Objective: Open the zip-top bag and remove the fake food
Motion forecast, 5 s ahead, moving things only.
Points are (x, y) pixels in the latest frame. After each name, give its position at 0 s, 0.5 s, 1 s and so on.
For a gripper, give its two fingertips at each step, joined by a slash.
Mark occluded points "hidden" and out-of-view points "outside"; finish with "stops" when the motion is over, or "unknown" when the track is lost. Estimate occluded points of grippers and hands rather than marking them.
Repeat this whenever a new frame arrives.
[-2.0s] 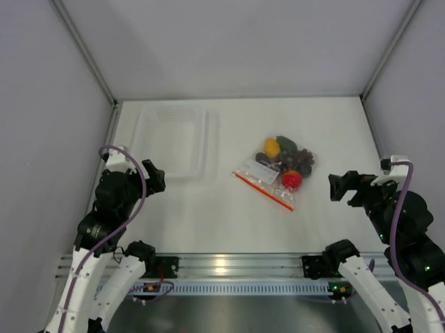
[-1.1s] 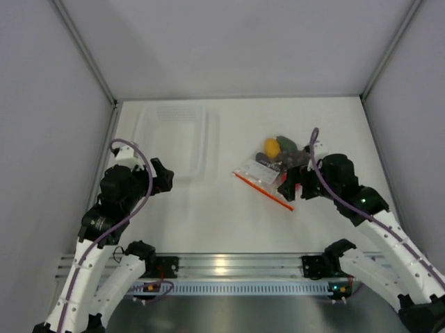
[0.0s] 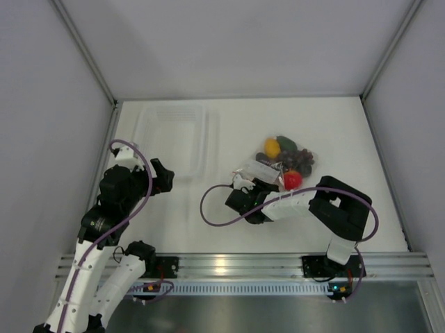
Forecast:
clear zip-top bag with orange zipper: (276, 169) (270, 169) (258, 188) (268, 198) (274, 199) (280, 201) (266, 197) (264, 200) (254, 202) (271, 202) (266, 209)
purple toy eggplant: (270, 165) (267, 163) (247, 181) (256, 193) (261, 193) (266, 192) (253, 188) (254, 191) (248, 192) (254, 195) (252, 200)
red toy tomato: (292, 180) (289, 178) (280, 193) (293, 199) (300, 202) (307, 206) (285, 207) (281, 214) (267, 215) (288, 211) (280, 221)
yellow toy lemon: (272, 148) (265, 151) (240, 190) (252, 204) (252, 206) (252, 207) (234, 196) (234, 196) (224, 193) (240, 200) (233, 205)
dark purple toy grapes: (296, 159) (292, 165) (262, 195) (275, 205) (279, 208) (283, 212) (260, 207) (258, 209) (246, 207) (264, 208) (258, 218)
dark green toy vegetable: (288, 146) (281, 153) (251, 197) (265, 208) (266, 213) (268, 217) (248, 208) (246, 209) (236, 207) (255, 209) (246, 218)
robot's left gripper: (148, 176)/(172, 173) (154, 175)/(178, 174) (196, 148)/(207, 163) (236, 156)/(238, 186) (245, 167)/(244, 184) (251, 175)/(251, 175) (254, 173)/(254, 173) (259, 177)/(259, 177) (259, 182)/(259, 182) (257, 185)/(257, 185) (254, 185)/(253, 187)
robot's right gripper: (271, 192)/(275, 186) (269, 179)/(269, 179) (274, 172)/(274, 172) (285, 182)/(285, 182) (293, 179)/(293, 179) (298, 179)/(298, 179) (287, 189)/(293, 180) (259, 187)/(266, 175) (257, 185)/(261, 178) (259, 184)/(259, 184) (258, 185)/(258, 185)

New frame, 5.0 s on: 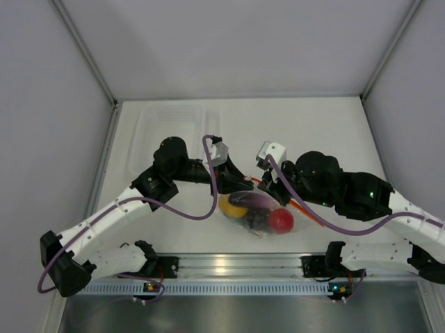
clear zip-top bag with orange zipper: (266, 210) (265, 209) (264, 208) (263, 210) (263, 210) (264, 209) (264, 210) (263, 211) (260, 203) (253, 183) (253, 180)
purple toy eggplant: (252, 200) (251, 200) (251, 199) (251, 202) (251, 203) (251, 201) (251, 202) (250, 202) (249, 193) (246, 174) (247, 172)
red toy tomato: (280, 221) (280, 221) (279, 219) (278, 221) (278, 223) (279, 221) (277, 223) (276, 224) (273, 219) (266, 202) (268, 196)
yellow toy lemon: (233, 205) (232, 205) (233, 203) (232, 206) (231, 207) (232, 204) (232, 205) (231, 205) (231, 196) (228, 177) (229, 178)
dark purple toy grapes: (258, 218) (257, 217) (257, 216) (256, 218) (256, 220) (257, 217) (256, 219) (255, 220) (252, 211) (247, 193) (249, 192)
dark green toy vegetable: (246, 218) (246, 217) (246, 215) (245, 218) (244, 220) (245, 217) (244, 217) (244, 218) (242, 210) (239, 192) (239, 192)
robot's left gripper: (254, 185)/(254, 188) (253, 185)/(253, 185) (254, 184)/(254, 184) (255, 187)/(255, 187) (255, 187)/(255, 187) (255, 187)/(255, 187) (255, 188)/(255, 188) (255, 187)/(255, 187) (253, 179)/(253, 179) (239, 145)/(239, 145) (234, 139)/(234, 139)
robot's right gripper: (258, 185)/(258, 185) (259, 185)/(259, 185) (257, 194)/(264, 182) (248, 178)/(253, 168) (246, 186)/(250, 176) (248, 185)/(250, 180) (247, 184)/(249, 179) (248, 181)/(248, 180) (259, 184)/(259, 183) (280, 193)/(281, 192) (290, 202)/(290, 201)

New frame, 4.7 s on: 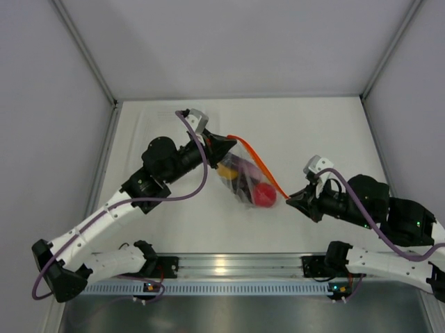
clear zip-top bag with orange zipper: (251, 176) (254, 183) (258, 190) (257, 196) (252, 200) (252, 202) (250, 203) (251, 200) (259, 187) (264, 175) (258, 174)
purple toy eggplant: (245, 167) (248, 176) (251, 184) (250, 192) (244, 196) (243, 198) (241, 200) (243, 197) (254, 181) (269, 163) (263, 162)
red toy tomato: (264, 195) (272, 198) (280, 200) (281, 202) (272, 203) (271, 204) (270, 202) (271, 201) (272, 201) (262, 197) (258, 197)
yellow toy lemon: (227, 170) (230, 183) (234, 195) (233, 204) (227, 204) (227, 206) (227, 211) (227, 211) (239, 189) (264, 170) (259, 168)
dark purple toy grapes: (245, 187) (251, 195) (258, 204) (259, 210) (251, 211) (251, 212) (252, 213) (253, 210) (257, 199) (262, 182) (256, 182)
dark green toy vegetable: (238, 185) (240, 197) (243, 209) (243, 216) (240, 213) (240, 215) (240, 217) (241, 216) (242, 207) hidden hidden
robot's left gripper: (235, 139)/(235, 139) (235, 140)/(235, 140) (245, 153)/(245, 153) (249, 168)/(249, 168) (246, 186)/(246, 186) (246, 189)/(246, 189) (245, 191)/(245, 191) (247, 183)/(247, 183) (242, 155)/(243, 156) (230, 143)/(245, 149) (239, 156)/(252, 159)
robot's right gripper: (287, 198)/(287, 198) (287, 206)/(291, 200) (284, 192)/(293, 184) (277, 183)/(288, 173) (273, 185)/(285, 174) (267, 188)/(278, 174) (266, 181)/(276, 166) (263, 175)/(263, 175) (272, 167)/(272, 167) (273, 162)/(273, 162) (263, 158)/(264, 158)

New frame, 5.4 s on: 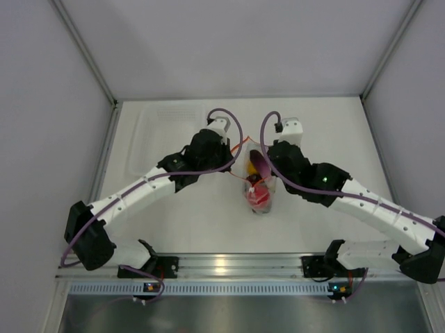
clear zip-top bag with orange zipper: (256, 176) (268, 169) (262, 184) (258, 185) (262, 184) (268, 187) (275, 188) (279, 188) (273, 185) (273, 185) (272, 192)
purple toy eggplant: (260, 164) hidden (260, 173) (258, 180) (261, 181) (265, 181) (270, 182) (274, 181) (266, 171) (235, 166) (167, 135)
red toy tomato: (258, 196) (276, 186) (267, 198) (266, 201) (268, 201) (270, 203) (272, 204) (273, 204) (271, 203) (274, 202) (279, 209)
yellow toy lemon: (254, 168) hidden hidden (257, 168) (259, 168) (270, 170) (279, 172) (283, 173) (278, 169) (281, 170) (274, 175)
dark purple toy grapes: (255, 181) hidden hidden (258, 190) (260, 190) (268, 190) (275, 190) (280, 188) (275, 187) (276, 186) (273, 192)
robot's left gripper: (234, 160)/(234, 160) (238, 155)/(238, 155) (230, 173)/(230, 173) (227, 161)/(234, 161) (250, 174)/(256, 174) (255, 185)/(267, 180) (266, 186)/(283, 180) (272, 185)/(281, 182) (264, 176)/(274, 174) (232, 171)/(241, 172) (170, 142)/(178, 137)
robot's right gripper: (276, 156)/(276, 156) (300, 148)/(300, 148) (285, 166)/(285, 165) (273, 159)/(273, 159) (273, 156)/(273, 156) (286, 162)/(286, 162) (292, 173)/(292, 173) (294, 174)/(294, 174) (284, 173)/(284, 173) (292, 170)/(293, 170) (281, 172)/(281, 172)

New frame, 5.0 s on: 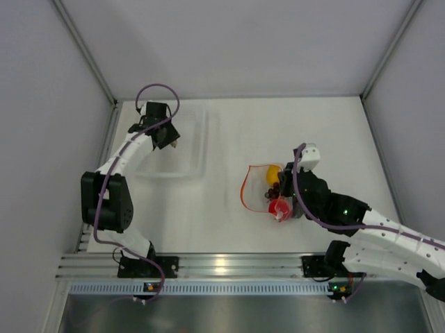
clear zip-top bag with orange zipper: (272, 192) (271, 193) (268, 190) (270, 189) (280, 195) (282, 199) (282, 200) (281, 199) (275, 197) (272, 197) (268, 196)
purple toy eggplant: (166, 135) (170, 155) stops
red toy tomato: (280, 209) (280, 209) (275, 207) (276, 206) (278, 210) (282, 216) (281, 218) (278, 215) (275, 211) (264, 203) (232, 168)
yellow toy lemon: (274, 176) (270, 177) (263, 176) (267, 175) hidden (265, 178) (265, 178) (264, 177) (261, 178) stops
dark purple toy grapes: (273, 192) (273, 194) (267, 193) (269, 192) hidden hidden hidden hidden hidden (264, 196) (264, 197)
robot's left gripper: (169, 143)/(177, 137) (164, 142)/(181, 129) (229, 153)/(245, 153) (263, 182)/(271, 183) (272, 200)/(288, 205) (271, 208)/(292, 216) (268, 211)/(290, 218) (269, 211)/(285, 217) (258, 209)/(276, 215) (249, 199)/(268, 203) (219, 167)/(238, 167)
robot's right gripper: (279, 172)/(279, 172) (274, 172)/(274, 172) (273, 165)/(273, 165) (280, 163)/(280, 163) (297, 174)/(298, 174) (298, 181)/(298, 181) (297, 187)/(297, 187) (293, 187)/(293, 187) (283, 186)/(283, 186) (273, 190)/(273, 190) (278, 183)/(278, 183)

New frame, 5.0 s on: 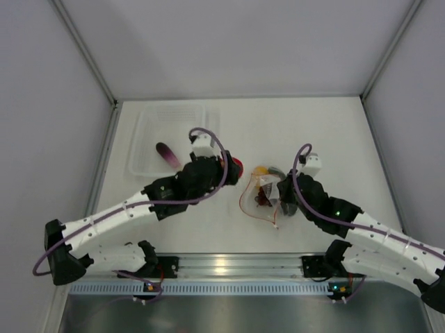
clear zip-top bag with orange zipper: (268, 196) (268, 196) (268, 195) (268, 192) (274, 191) (279, 195) (278, 195) (281, 197) (287, 199) stops
purple toy eggplant: (169, 157) (169, 157) (165, 158) (161, 161) stops
red toy tomato: (232, 168) (180, 144) (181, 141) (186, 130) (179, 126) (172, 131) (165, 130) stops
yellow toy lemon: (260, 176) (261, 176) (262, 177) (264, 180) (268, 178) hidden hidden hidden (281, 180) (286, 180) (284, 180)
robot's left gripper: (219, 167)/(238, 166) (161, 142)/(176, 134) (166, 136)/(186, 126) (222, 146)/(242, 146) (256, 190)/(271, 192) (269, 195)/(284, 197) (261, 191)/(281, 195) (269, 196)/(287, 208) (280, 193)/(296, 210) (284, 192)/(300, 208) (277, 194)/(294, 211)
robot's right gripper: (278, 183)/(278, 183) (277, 182)/(277, 182) (276, 180)/(276, 180) (268, 171)/(268, 171) (279, 167)/(279, 167) (294, 177)/(294, 177) (295, 180)/(296, 180) (299, 179)/(299, 179) (301, 187)/(301, 187) (303, 192)/(303, 192) (301, 192)/(301, 192)

